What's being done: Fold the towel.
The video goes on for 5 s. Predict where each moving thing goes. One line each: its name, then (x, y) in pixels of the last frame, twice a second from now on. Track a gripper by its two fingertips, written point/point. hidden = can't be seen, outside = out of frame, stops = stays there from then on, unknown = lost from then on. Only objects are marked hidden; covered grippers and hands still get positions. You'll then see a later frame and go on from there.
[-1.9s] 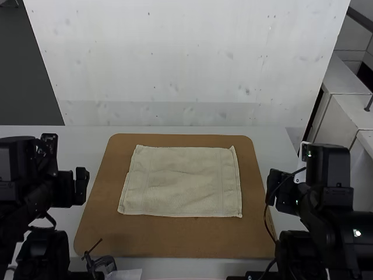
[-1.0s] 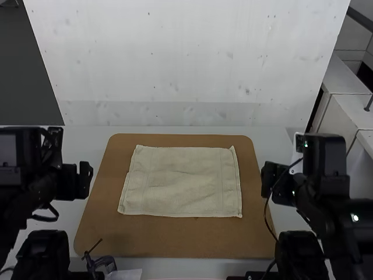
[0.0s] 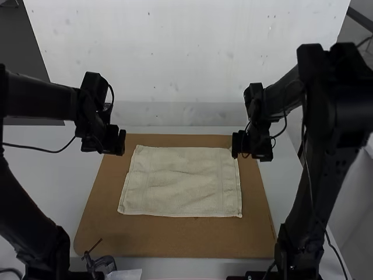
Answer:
beige towel: (182, 181) (182, 181) (182, 181) (182, 181) (182, 181) (182, 180) (185, 171) (189, 157) (190, 169) (190, 176) (191, 177)
left gripper: (121, 148)/(103, 145) (126, 148)/(108, 146) (131, 148)/(114, 146) (137, 149)/(122, 147) (143, 150)/(132, 149) (140, 146)/(137, 146) (143, 130)/(141, 130) (139, 131)/(136, 131) (138, 150)/(136, 150) (134, 161)/(132, 161) (135, 165)/(133, 165)
right gripper: (234, 154)/(254, 156) (232, 154)/(245, 155) (231, 153)/(237, 154) (230, 153)/(233, 153) (230, 153)/(232, 153) (230, 151)/(232, 151) (231, 139)/(233, 139) (232, 122)/(234, 122) (234, 145)/(237, 145) (239, 159)/(241, 159) (240, 163)/(242, 163)

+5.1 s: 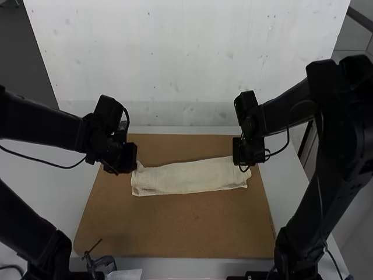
beige towel: (191, 177) (191, 178) (191, 178) (190, 178) (191, 178) (200, 178) (223, 175) (211, 173) (206, 172) stops
left gripper: (136, 165)/(133, 165) (138, 164)/(135, 164) (136, 163)/(130, 164) (134, 145)/(115, 150) (131, 138)/(112, 144) (129, 137)/(110, 143) (128, 138)/(109, 144) (126, 138)/(107, 144) (126, 138)/(107, 143) (126, 140)/(107, 146) (126, 141)/(107, 147)
right gripper: (240, 163)/(242, 163) (238, 164)/(240, 164) (236, 165)/(241, 166) (233, 167)/(248, 171) (234, 175)/(246, 180) (247, 174)/(251, 175) (258, 163)/(262, 165) (204, 162)/(207, 162) (188, 154)/(193, 155) (190, 131)/(201, 132) (194, 151)/(202, 152)

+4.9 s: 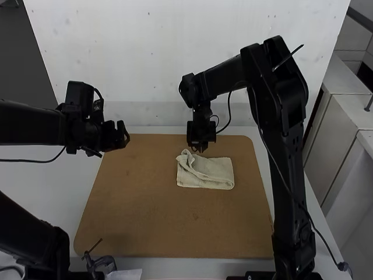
left gripper: (126, 141)/(107, 147) (126, 142)/(106, 148) (125, 143)/(106, 149) (125, 143)/(106, 149) (125, 143)/(106, 149) (125, 145)/(106, 151) (124, 147)/(105, 153) (123, 144)/(103, 150) (120, 139)/(100, 144) (117, 134)/(97, 138) (104, 128)/(82, 131)
right gripper: (194, 151)/(203, 152) (194, 152)/(201, 153) (195, 153)/(200, 153) (195, 153)/(199, 153) (199, 143)/(205, 143) (200, 148)/(206, 148) (191, 163)/(195, 163) (190, 157)/(199, 157) (198, 138)/(214, 140) (205, 120)/(230, 123) (253, 132)/(276, 140)

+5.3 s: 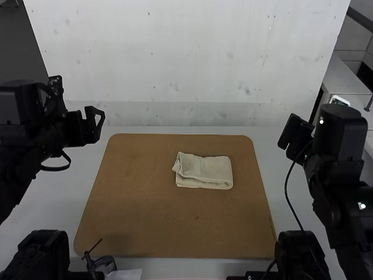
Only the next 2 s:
left gripper: (97, 124)/(73, 127) (85, 137)/(60, 142) (87, 174)/(65, 174) (86, 184)/(65, 183) (86, 184)/(65, 183)
right gripper: (282, 139)/(303, 150) (284, 147)/(305, 157) (279, 171)/(301, 177) (275, 183)/(296, 188) (273, 183)/(294, 187)

